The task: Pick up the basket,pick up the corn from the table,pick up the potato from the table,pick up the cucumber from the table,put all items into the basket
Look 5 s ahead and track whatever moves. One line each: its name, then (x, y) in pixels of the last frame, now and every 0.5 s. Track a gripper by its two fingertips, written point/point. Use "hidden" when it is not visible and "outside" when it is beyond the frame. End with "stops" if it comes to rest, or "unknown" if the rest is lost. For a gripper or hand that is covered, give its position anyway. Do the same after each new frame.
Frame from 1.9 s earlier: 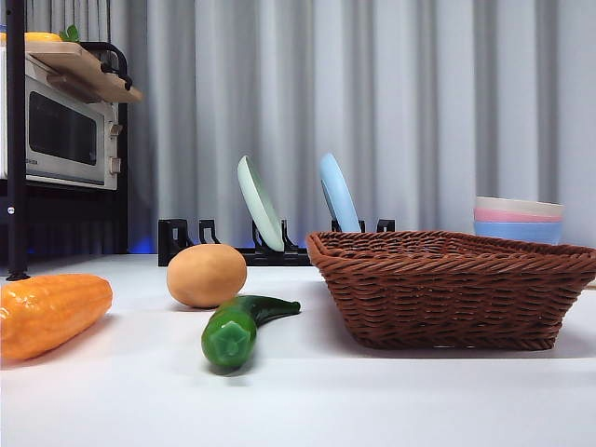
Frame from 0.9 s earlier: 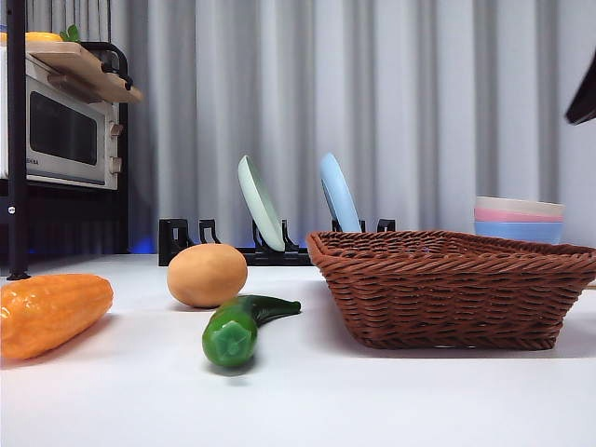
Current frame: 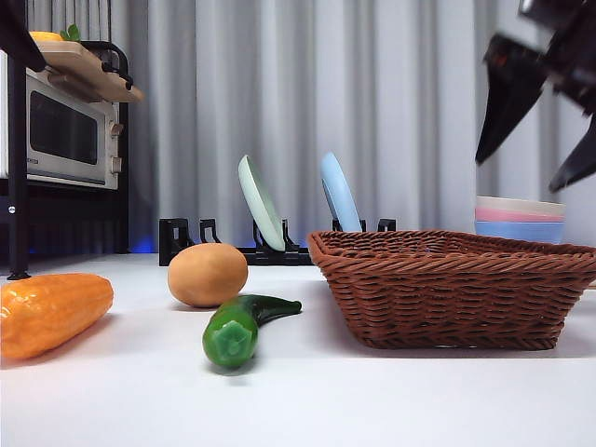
brown wicker basket: (453, 289) (453, 287) (464, 227) (470, 149) (471, 149) (466, 150) (435, 154) (412, 149) stops
tan potato: (207, 276) (207, 276) (207, 276) (207, 276) (207, 276) (207, 276) hidden (339, 117) (349, 130) (354, 135) (355, 137)
left gripper: (0, 110)/(44, 69) (1, 110)/(45, 69) (27, 114)/(93, 69) (167, 201)/(234, 181) (183, 264)/(253, 253) (182, 273)/(242, 281) outside (309, 132)/(389, 128) (227, 33)/(298, 44) outside (0, 270)/(114, 263)
right gripper: (478, 164)/(551, 190) (475, 252)/(527, 258) (499, 183)/(518, 182) (516, 102)/(531, 102) (517, 103)/(532, 103) (510, 106)/(525, 105) (474, 118)/(488, 116) (450, 114)/(464, 113) (444, 113)/(458, 112) stops

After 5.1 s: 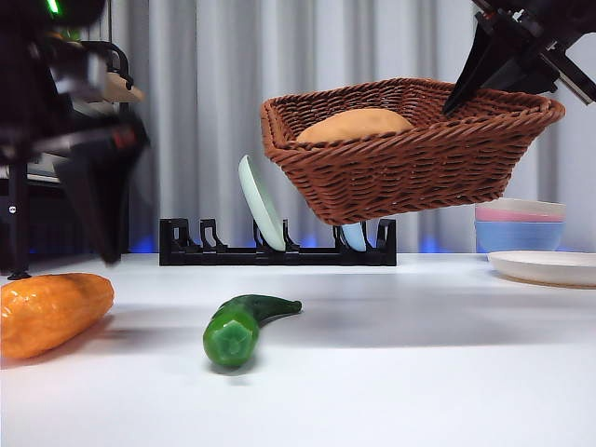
brown wicker basket: (408, 149) (413, 150) (413, 150) (389, 148) (391, 151) (399, 144) (439, 143) (450, 138) (449, 140) (451, 141) (453, 147)
tan potato: (355, 137) (360, 139) (359, 138) (337, 131) (339, 135) (349, 134) (391, 140) (402, 131) (401, 131) (402, 132) (403, 137)
orange corn cob: (48, 315) (50, 317) hidden (297, 68) (310, 119) (325, 135) (368, 137) (380, 131) (379, 133) (380, 135) (380, 140)
green cucumber: (242, 327) (242, 327) (242, 327) (242, 327) (242, 327) (242, 327) (242, 327) (242, 327) (242, 327) (229, 339) hidden
left gripper: (0, 270)/(114, 263) (22, 310)/(95, 322) outside (277, 69)/(333, 58) (268, 75)/(339, 41) (141, 31)/(221, 37) (159, 173)/(254, 142) (184, 305)/(284, 296) (197, 330)/(277, 333) (203, 331)/(253, 354) outside
right gripper: (444, 114)/(458, 113) (449, 114)/(463, 114) (449, 115)/(463, 114) (428, 112)/(442, 111) (429, 112)/(443, 111) (439, 107)/(453, 106) (481, 107)/(494, 106) (492, 106)/(505, 104) (492, 107)/(505, 105) (493, 110)/(506, 108) (494, 113)/(507, 112)

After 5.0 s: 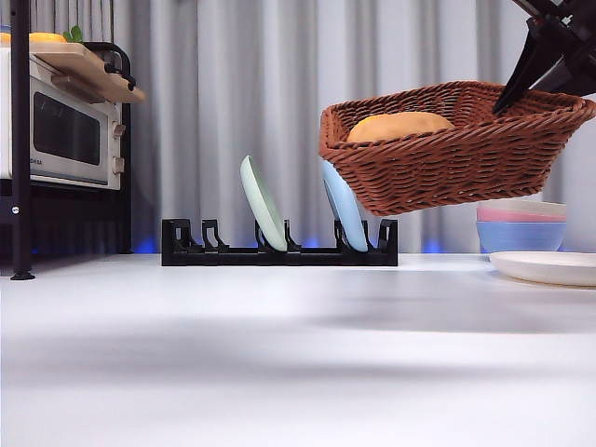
brown wicker basket: (453, 147) (421, 145) (402, 144) (396, 144) (382, 253) (384, 285) stops
tan potato: (403, 137) (367, 130) (346, 126) (340, 124) (331, 232) (332, 260) stops
orange corn cob: (380, 141) (345, 136) hidden hidden hidden hidden hidden hidden hidden hidden hidden
left gripper: outside outside (348, 75)/(383, 72) (343, 93)/(407, 59) outside outside outside (0, 104)/(13, 65) outside outside outside
right gripper: (494, 114)/(507, 112) (459, 112)/(473, 111) (439, 109)/(453, 108) (433, 108)/(447, 107) (427, 209)/(442, 210) (412, 167)/(464, 203) (471, 19)/(508, 46) outside outside outside outside

